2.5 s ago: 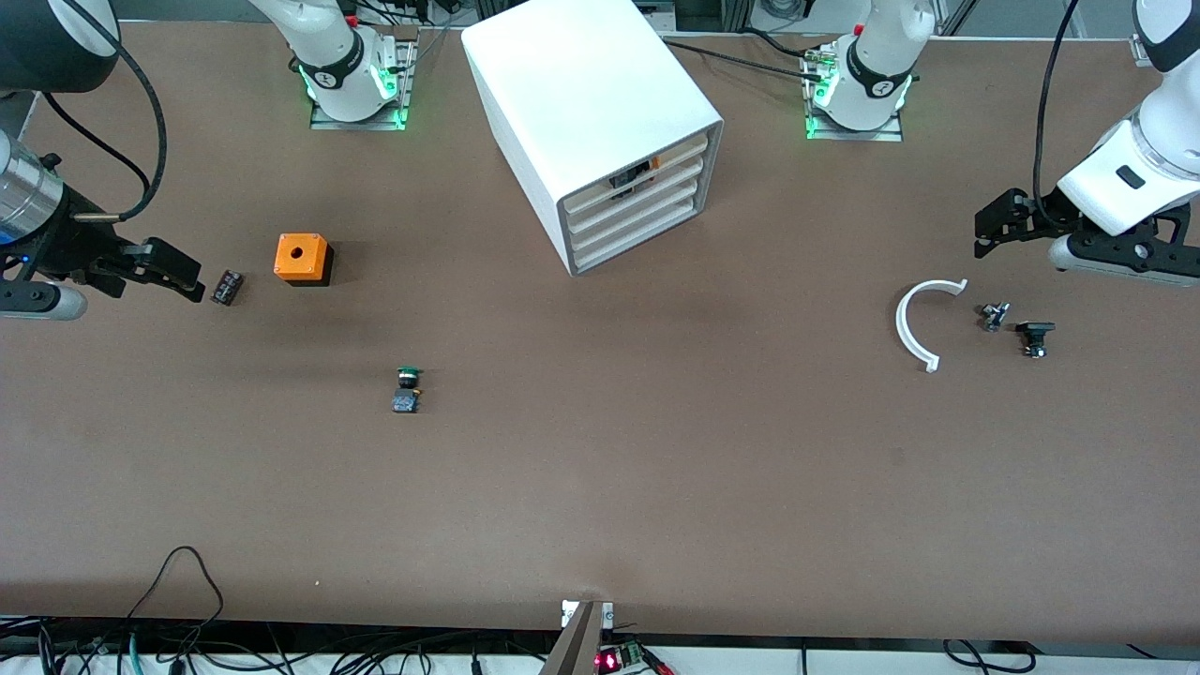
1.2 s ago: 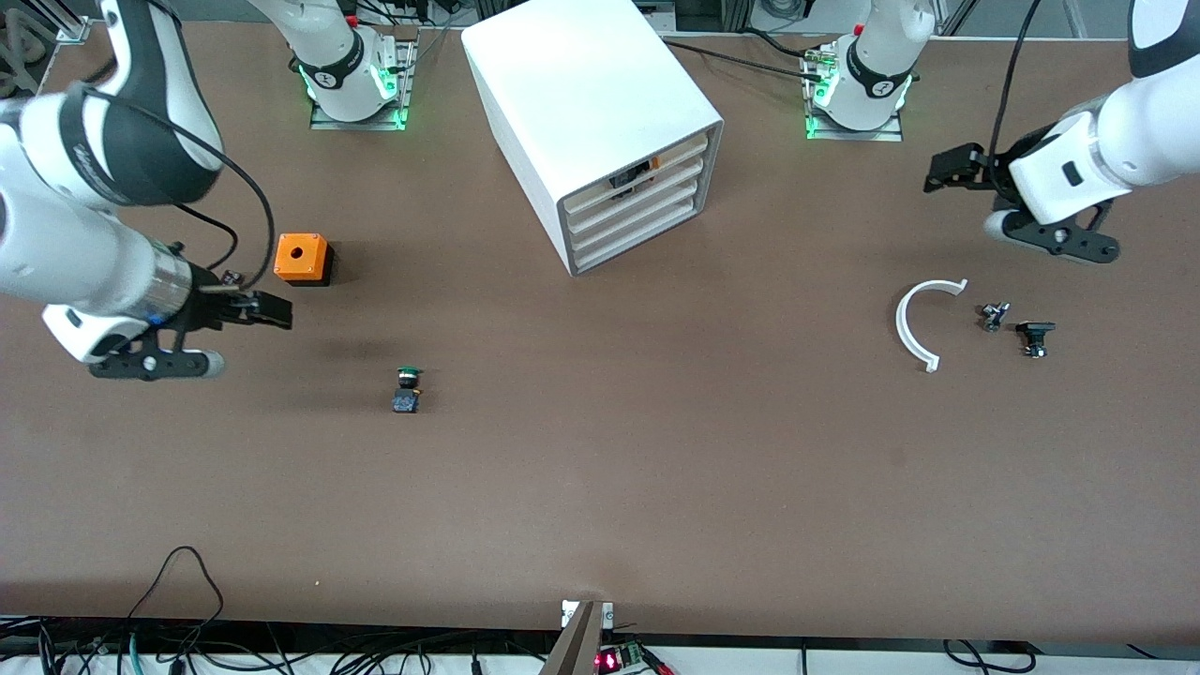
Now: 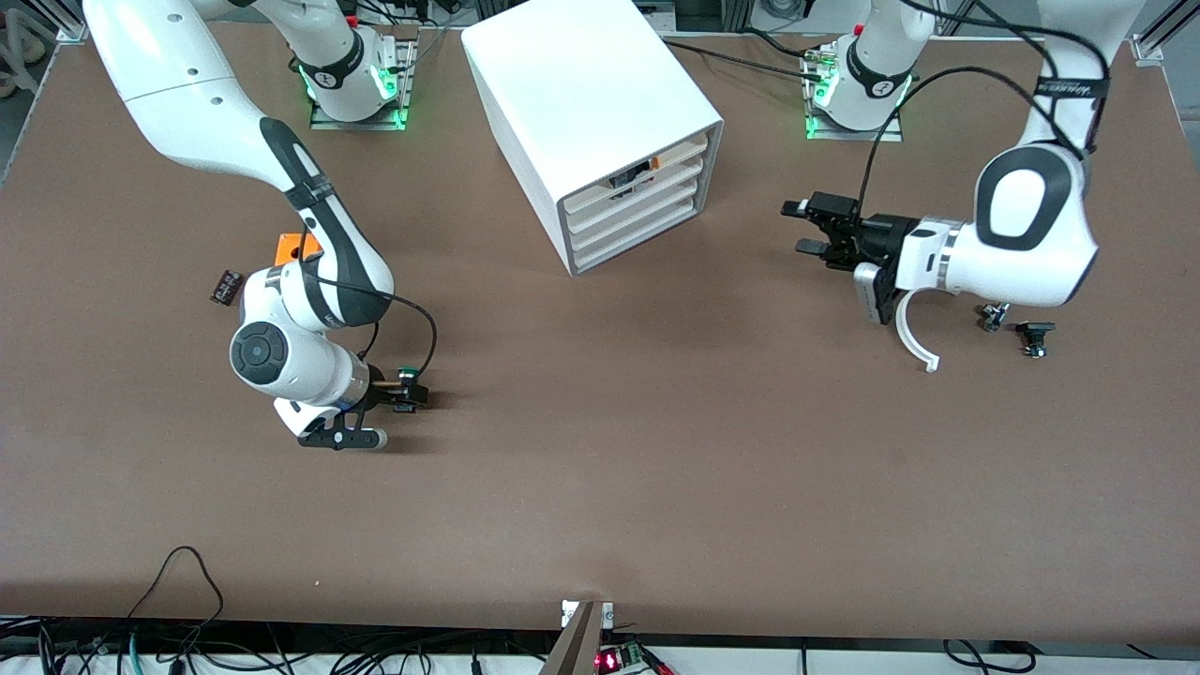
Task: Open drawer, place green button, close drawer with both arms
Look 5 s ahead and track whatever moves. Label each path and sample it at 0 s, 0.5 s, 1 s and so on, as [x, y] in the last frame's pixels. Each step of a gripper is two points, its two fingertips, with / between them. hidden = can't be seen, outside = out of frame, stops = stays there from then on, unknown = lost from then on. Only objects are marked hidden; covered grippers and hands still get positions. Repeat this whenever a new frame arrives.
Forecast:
green push button: [407, 390] [407, 390] [407, 390] [401, 390] [394, 382] [415, 370] [458, 378] [512, 369] [579, 332] [638, 299] [671, 291]
white drawer: [611, 180] [611, 180] [611, 180] [611, 180] [611, 180] [611, 180] [612, 181] [623, 199] [642, 229] [658, 257] [662, 263]
robot's left gripper: [782, 210]/[795, 244] [736, 228]/[740, 258] [709, 220]/[711, 244] [684, 215]/[683, 229] [671, 205]/[670, 217] [659, 198]/[659, 209] [653, 198]/[653, 201] [666, 221]/[666, 223] [689, 262]/[689, 264] [704, 287]/[705, 291] [717, 294]/[720, 314]
robot's right gripper: [370, 400]/[418, 401] [380, 403]/[421, 404] [396, 402]/[416, 403] [391, 403]/[412, 403] [373, 397]/[396, 397] [402, 381]/[426, 386] [439, 392]/[462, 402] [488, 378]/[507, 393] [561, 334]/[577, 352] [617, 296]/[631, 316] [653, 291]/[664, 309]

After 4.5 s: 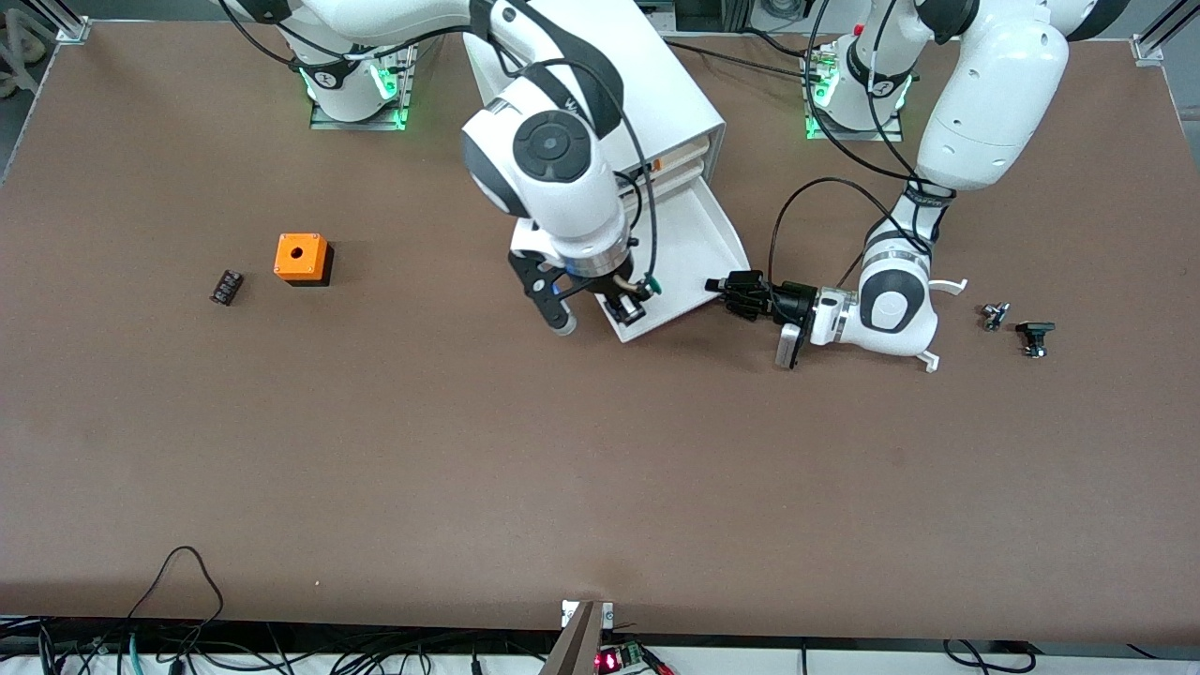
green push button: [636, 300] [670, 292] [684, 289] [686, 298] [686, 298] [686, 298] [686, 298] [685, 297] [676, 282] [657, 249] [644, 228]
white drawer: [658, 257] [662, 263] [662, 263] [662, 263] [662, 263] [662, 263] [662, 262] [661, 261] [652, 247] [634, 217] [621, 197]
robot's left gripper: [704, 286]/[704, 289] [715, 294]/[719, 313] [746, 295]/[752, 314] [783, 302]/[801, 313] [814, 315]/[855, 321] [776, 338]/[826, 331] [705, 335]/[752, 319] [689, 334]/[734, 315] [670, 314]/[713, 295] [645, 282]/[688, 264] [625, 258]/[667, 239]
robot's right gripper: [615, 298]/[628, 317] [652, 291]/[663, 310] [668, 286]/[678, 304] [664, 282]/[684, 319] [595, 317]/[638, 349] [468, 365]/[525, 381] [334, 404]/[397, 410] [228, 388]/[298, 385] [180, 320]/[251, 319] [149, 277]/[222, 277] [144, 278]/[218, 278]

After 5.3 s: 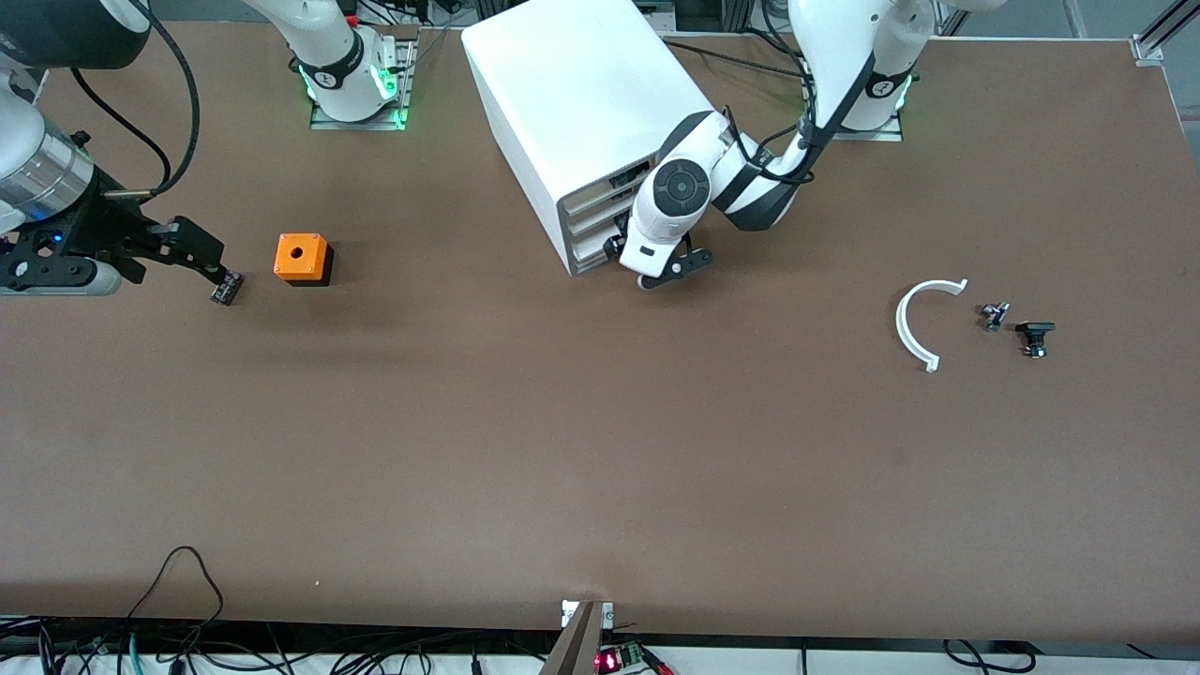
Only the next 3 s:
robot's left gripper: [619, 249]/[661, 231] [615, 240]/[658, 222] [618, 240]/[662, 221] [670, 253]/[723, 239] [759, 294]/[823, 302] [884, 286]/[955, 305] [962, 273]/[1037, 285]
robot's right gripper: [144, 278]/[218, 279] [137, 279]/[210, 282] [136, 279]/[209, 282] [119, 278]/[195, 280] stops

